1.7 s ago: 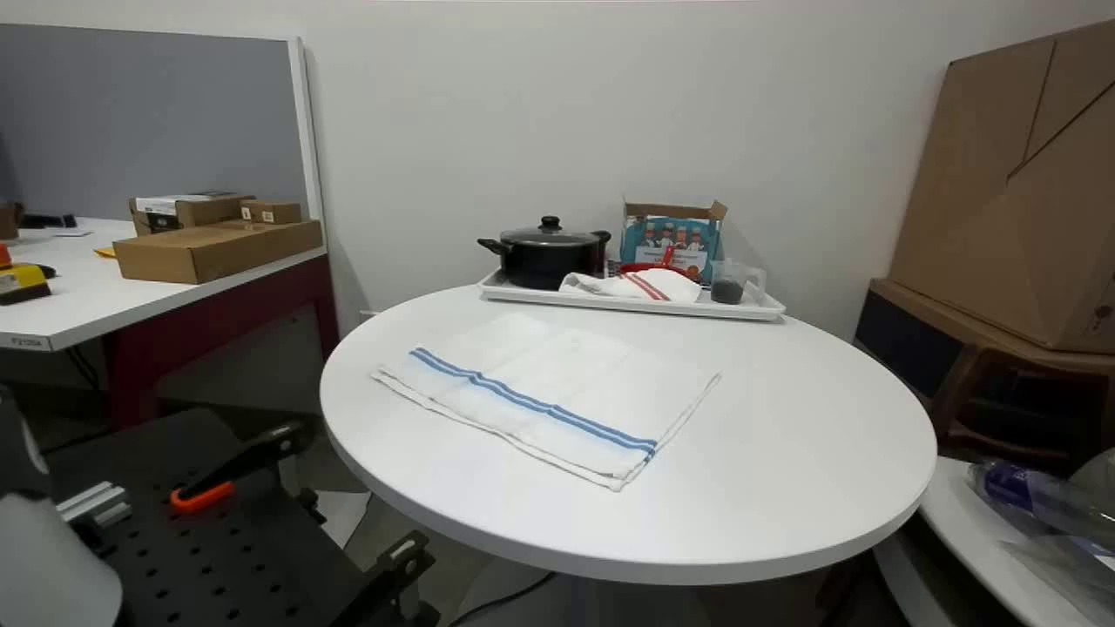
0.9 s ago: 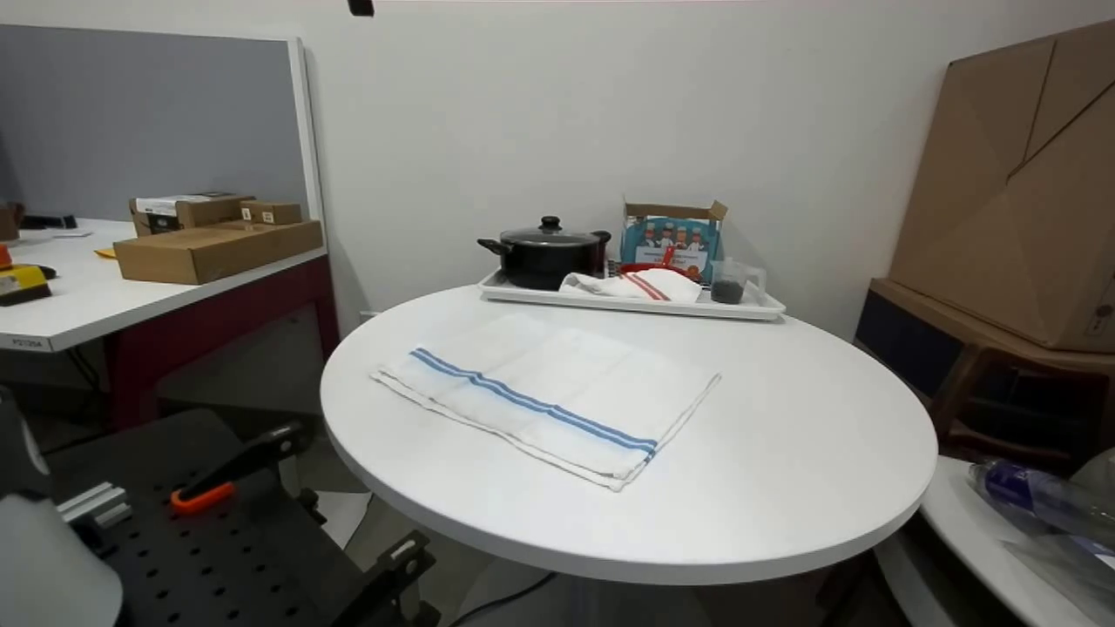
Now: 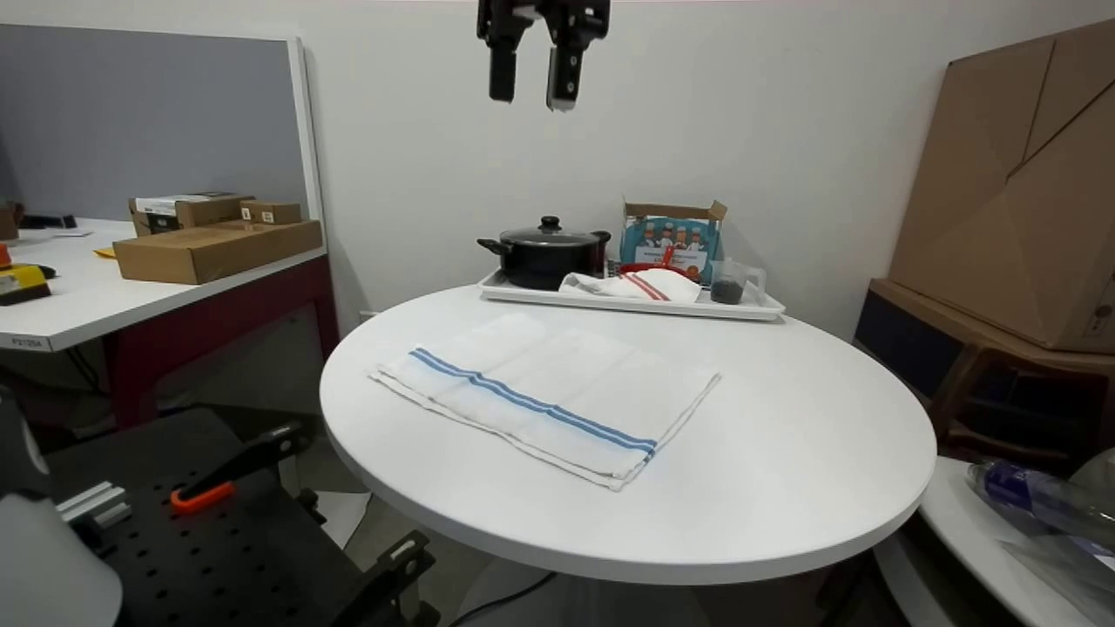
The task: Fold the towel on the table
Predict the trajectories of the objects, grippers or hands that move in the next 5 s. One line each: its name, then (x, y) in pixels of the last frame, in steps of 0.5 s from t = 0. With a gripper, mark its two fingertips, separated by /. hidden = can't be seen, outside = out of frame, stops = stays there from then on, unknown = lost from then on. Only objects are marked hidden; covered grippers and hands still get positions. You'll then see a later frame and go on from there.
gripper: (563, 111)/(508, 104) (639, 176)/(578, 169) (674, 239)/(614, 225) (685, 285)/(627, 264) (696, 343)/(639, 314) (700, 399)/(644, 362) (674, 443)/(628, 398) (670, 468)/(629, 419) (655, 486)/(615, 437) (639, 501)/(608, 459) (626, 487)/(616, 474)

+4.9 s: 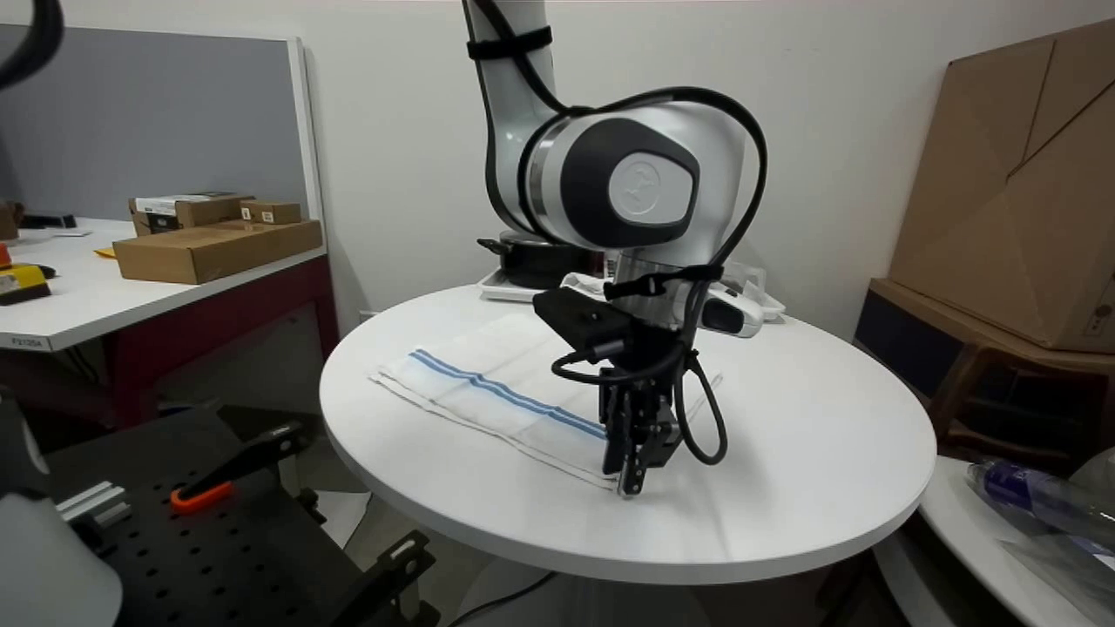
white towel with blue stripes: (551, 394) (551, 389) (551, 385) (519, 379) (488, 373) (468, 378) stops
gripper: (629, 493)/(613, 472) (621, 480)/(617, 475) (628, 417)/(624, 413) (602, 305)/(598, 302) (484, 300)/(479, 298) (404, 368)/(387, 365) (430, 377)/(369, 375) (459, 355)/(388, 358) (448, 338)/(380, 350) (411, 326)/(347, 336) (386, 352)/(320, 359)

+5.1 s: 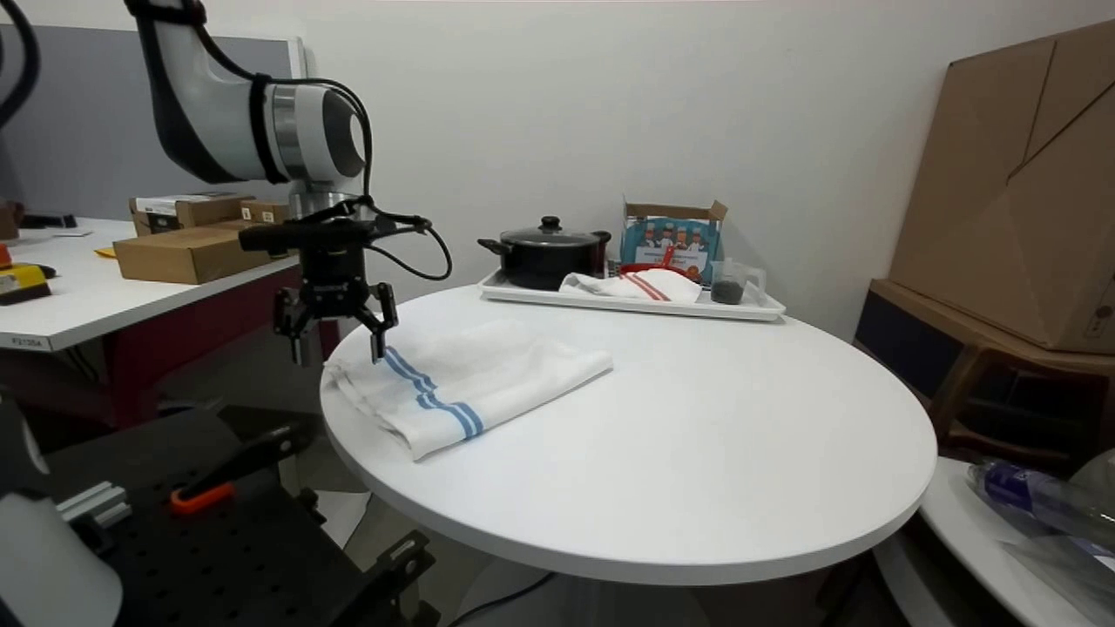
white towel with blue stripes: (463, 381) (463, 381) (463, 381) (461, 382) (459, 383) (464, 380) (476, 372) (481, 355) (475, 369) (448, 380) (419, 390)
gripper: (377, 358)/(311, 363) (364, 358)/(298, 362) (367, 360)/(301, 365) (368, 360)/(305, 367) (350, 369)/(323, 372) (338, 369)/(337, 369) (367, 340)/(366, 340) (448, 271)/(447, 271) (405, 336)/(404, 336) (307, 390)/(287, 390) (332, 389)/(276, 390)

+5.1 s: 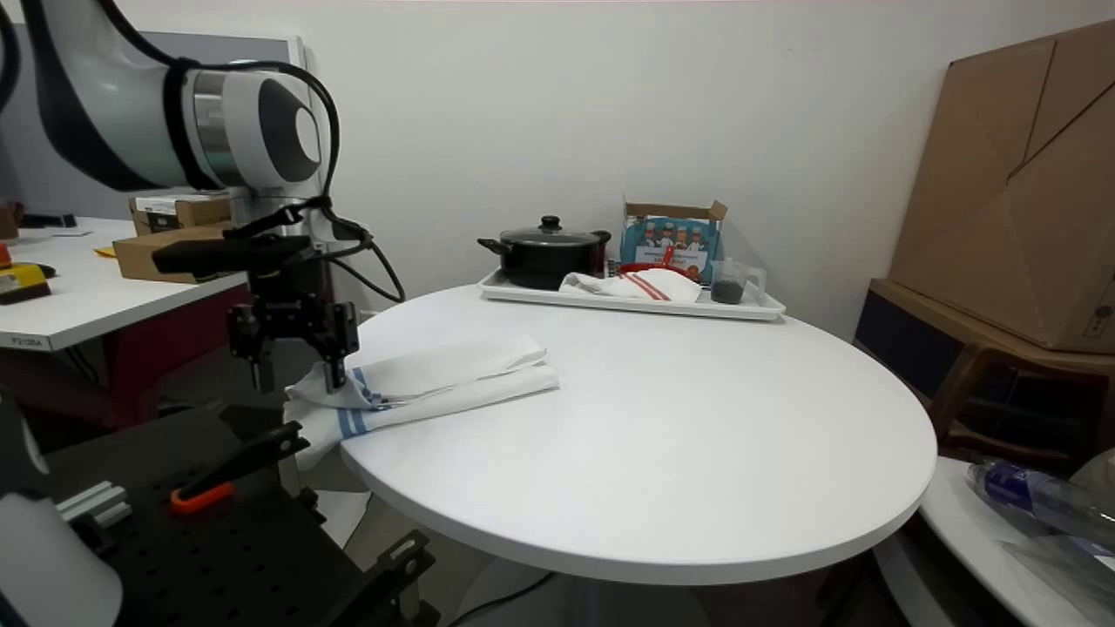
gripper: (334, 388)/(273, 389) (321, 386)/(254, 384) (358, 344)/(289, 347) (404, 299)/(335, 306) (423, 314)/(348, 324) (513, 311)/(439, 320) (421, 369)/(337, 377) (348, 389)/(256, 408) (359, 380)/(282, 409) (354, 399)/(277, 429) (341, 419)/(278, 443)

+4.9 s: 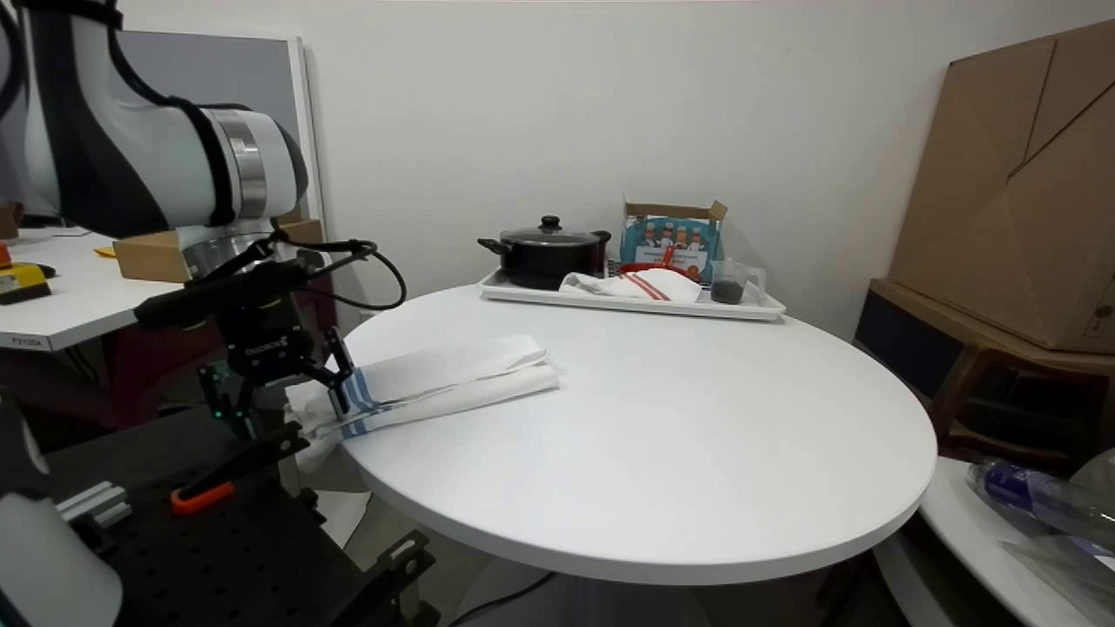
white towel with blue stripes: (415, 390) (420, 386) (420, 378) (430, 362) (477, 344) (526, 345) (541, 354) (553, 366) (578, 365) (593, 369) (596, 379)
gripper: (342, 414)/(268, 440) (345, 421)/(317, 432) (330, 415)/(321, 418) (343, 343)/(336, 344) (439, 273)/(432, 272) (498, 271)/(492, 269) (499, 299)/(493, 296) (518, 339)/(512, 335) (567, 349)/(560, 346) (649, 348)/(616, 337) (681, 335)/(617, 319)

